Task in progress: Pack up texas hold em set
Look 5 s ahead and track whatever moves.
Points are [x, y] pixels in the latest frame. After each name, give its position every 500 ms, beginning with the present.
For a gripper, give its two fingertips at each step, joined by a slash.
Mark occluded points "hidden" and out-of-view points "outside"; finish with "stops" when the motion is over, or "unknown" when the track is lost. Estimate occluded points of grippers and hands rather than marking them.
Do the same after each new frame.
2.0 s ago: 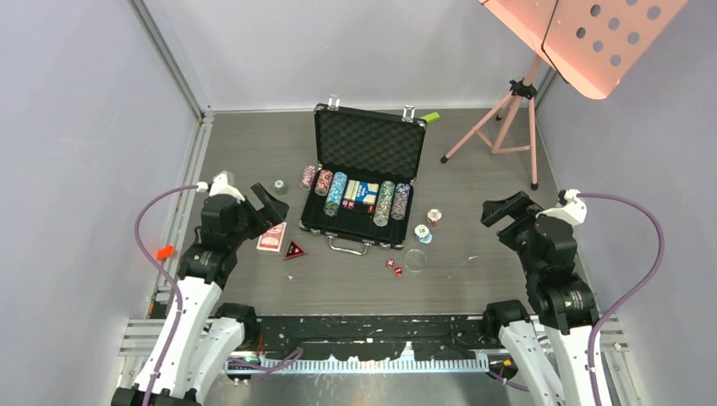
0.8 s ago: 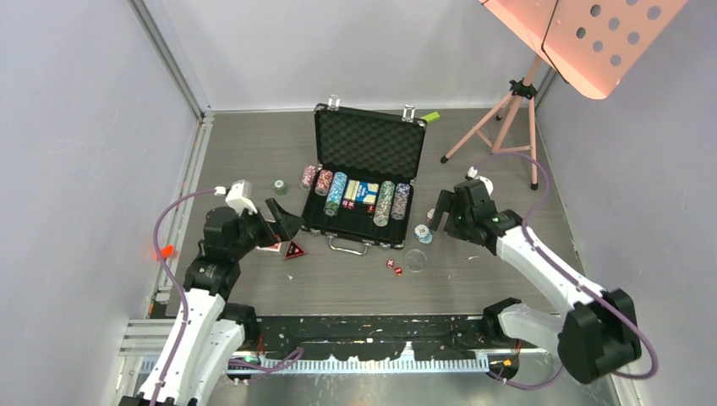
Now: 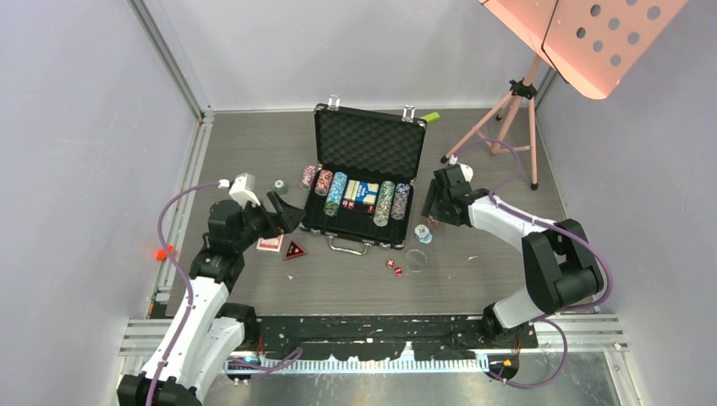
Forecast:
red poker chip stack: [434, 218] [437, 214] [417, 214] [393, 215] [382, 220] [377, 222] [372, 221] [365, 219] hidden hidden hidden
robot's left gripper: [282, 215]/[304, 211] [291, 209]/[310, 205] [334, 204]/[354, 214] [359, 196]/[374, 222] [371, 197]/[381, 228] [375, 205]/[382, 233] [377, 213]/[380, 227] [364, 208]/[370, 220] [328, 202]/[340, 208] [368, 212]/[378, 215] [390, 226]/[400, 228]
robot's right gripper: [426, 212]/[444, 218] [434, 207]/[448, 211] [413, 193]/[426, 197] [389, 200]/[398, 205] [380, 211]/[390, 212] [376, 212]/[385, 213] [372, 214]/[382, 214] [377, 201]/[400, 202] [402, 201]/[427, 204] [425, 201]/[451, 209] [432, 201]/[458, 209]

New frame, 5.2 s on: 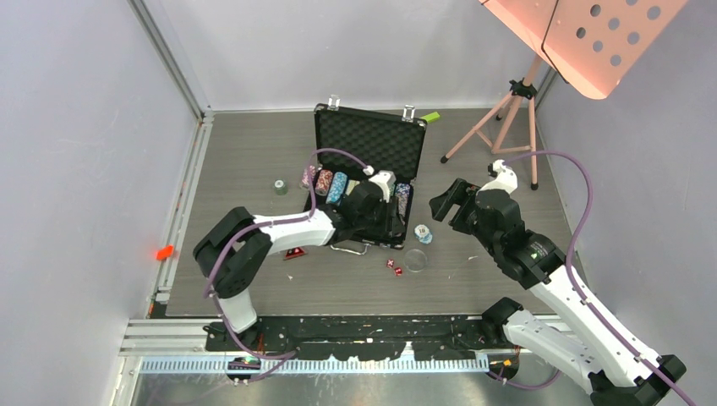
robot's left gripper: [392, 225]/[403, 227] [391, 220]/[402, 222] [389, 217]/[411, 220] [392, 221]/[392, 221] [395, 234]/[395, 234] [400, 230]/[400, 230] [381, 221]/[394, 223] [319, 202]/[353, 206] [294, 202]/[325, 203] [324, 173]/[346, 176] [337, 170]/[352, 173]
robot's right gripper: [432, 201]/[459, 210] [432, 202]/[459, 210] [431, 211]/[459, 218] [432, 217]/[460, 224] [432, 220]/[460, 228] [432, 218]/[459, 226] [428, 218]/[456, 226] stops

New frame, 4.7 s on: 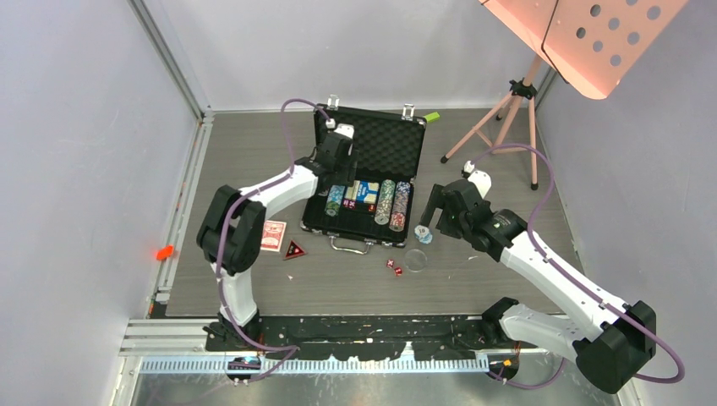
robot's left gripper: [331, 173]/[349, 176] [337, 171]/[349, 174] [333, 181]/[344, 182] [329, 197]/[339, 199] [326, 202]/[339, 205] [330, 191]/[342, 194] [330, 185]/[348, 189] [330, 173]/[359, 179] [324, 180]/[354, 187] [315, 193]/[345, 201] [309, 201]/[339, 209]
robot's right gripper: [424, 217]/[456, 227] [426, 215]/[458, 225] [427, 216]/[458, 226] [427, 216]/[457, 227] [428, 218]/[458, 230] [428, 220]/[458, 231] [427, 222]/[458, 233] [424, 229]/[456, 239] [420, 225]/[449, 240] [425, 211]/[447, 234] [420, 217]/[442, 239]

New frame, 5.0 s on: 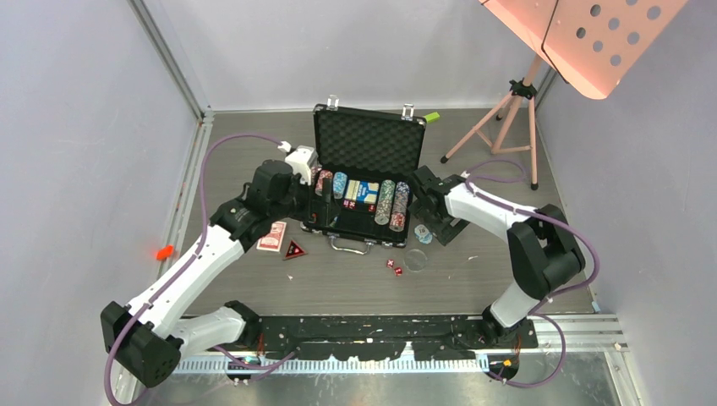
light blue poker chip stack: [423, 233] [423, 233] [423, 233] [421, 232] [420, 231] [419, 230] [420, 229] [425, 221] [422, 218] stops
robot's left gripper: [308, 201]/[339, 209] [307, 202]/[338, 209] [306, 201]/[337, 209] [306, 202]/[337, 209] [305, 201]/[336, 209] [304, 201]/[335, 208] [307, 203]/[338, 209] [343, 219]/[368, 217] [388, 216]/[407, 212] [397, 218]/[412, 213] [410, 217]/[420, 214]
robot's right gripper: [419, 218]/[441, 240] [416, 224]/[436, 244] [417, 226]/[435, 244] [413, 222]/[430, 241] [415, 225]/[429, 239] [416, 226]/[426, 237] [419, 225]/[429, 236] [422, 217]/[433, 228] [417, 210]/[427, 222] [411, 209]/[420, 223] [409, 208]/[417, 221]

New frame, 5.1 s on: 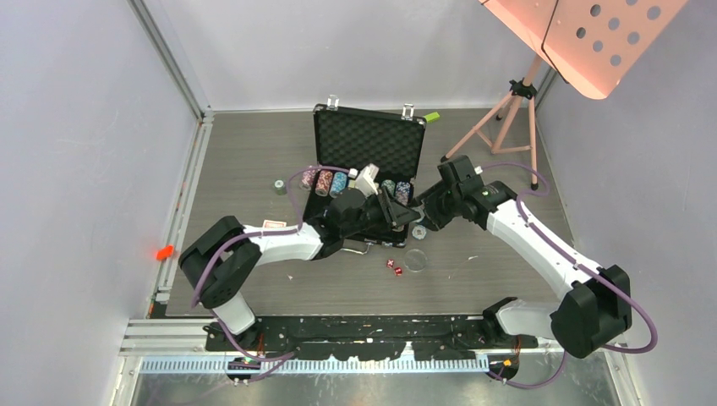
light blue poker chip stack: [418, 214] [394, 214] [346, 205] [342, 203] [339, 201] [337, 199] stops
robot's left gripper: [414, 216]/[418, 215] [390, 219]/[395, 219] [340, 204]/[345, 209] [339, 195]/[342, 201] [337, 197]/[338, 203] [334, 195]/[336, 201] [333, 197]/[334, 203] [333, 198]/[335, 204] [331, 191]/[335, 206] [328, 172]/[344, 197] [315, 176]/[340, 178]
robot's right gripper: [409, 207]/[417, 221] [431, 187]/[448, 216] [443, 194]/[462, 222] [444, 195]/[465, 222] [441, 197]/[462, 223] stops

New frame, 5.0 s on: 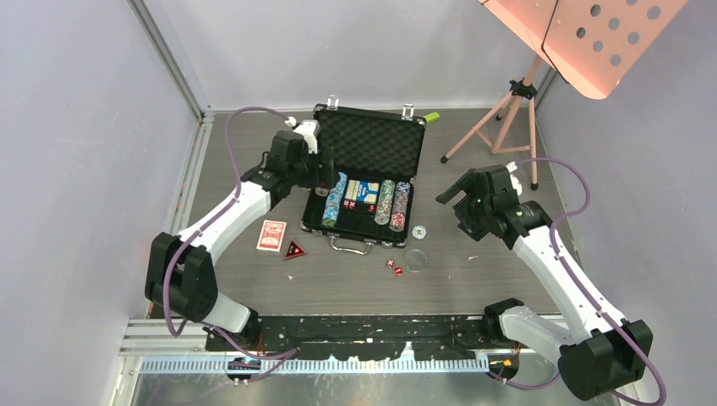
robot's left gripper: [314, 175]/[340, 177] [324, 194]/[340, 193] [323, 202]/[340, 201] [327, 202]/[343, 202] [327, 203]/[345, 204] [324, 191]/[348, 194] [306, 197]/[336, 200] [306, 205]/[335, 205] [347, 186]/[359, 170] [364, 171]/[359, 155] [358, 189]/[368, 178]
robot's right gripper: [439, 199]/[460, 224] [440, 199]/[462, 223] [440, 200]/[461, 224] [439, 201]/[461, 225] [436, 203]/[459, 225] [439, 204]/[463, 223] [442, 218]/[471, 233] [420, 220]/[447, 230] [412, 225]/[437, 235] stops

